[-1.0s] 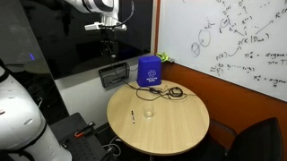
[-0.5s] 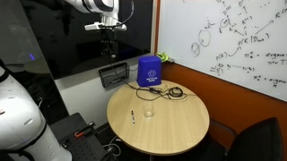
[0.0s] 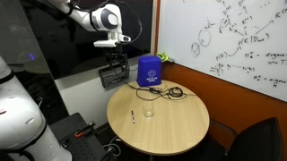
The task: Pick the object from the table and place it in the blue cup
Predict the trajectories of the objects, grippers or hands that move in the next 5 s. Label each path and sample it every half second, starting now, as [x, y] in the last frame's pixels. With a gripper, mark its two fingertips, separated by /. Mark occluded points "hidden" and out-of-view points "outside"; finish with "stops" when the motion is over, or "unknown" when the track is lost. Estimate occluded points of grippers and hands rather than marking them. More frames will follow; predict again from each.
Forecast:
black and white marker: [133, 117] [133, 117] [133, 117] [133, 117] [133, 117] [133, 117] [133, 117] [133, 116] [134, 111] [135, 106] [131, 101]
gripper: [123, 71]/[112, 70] [129, 81]/[117, 81] [129, 83]/[117, 83] [132, 97]/[121, 97] [137, 106]/[127, 107] [137, 109]/[127, 109] [135, 111]/[130, 112] [133, 112]/[132, 112] [132, 105]/[131, 105] [132, 100]/[131, 100] [127, 94]/[127, 94]

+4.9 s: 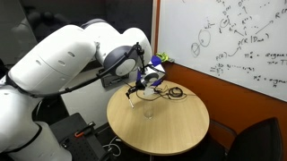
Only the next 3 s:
black and white marker: [130, 101] [135, 99] [142, 100] [146, 102] [147, 105] [147, 108] [148, 110]
gripper: [128, 94]/[127, 95] [132, 92]/[131, 93] [138, 93]/[138, 94] [143, 97]/[142, 98] [144, 97]/[142, 99] [146, 92]/[141, 96] [143, 89]/[138, 91]

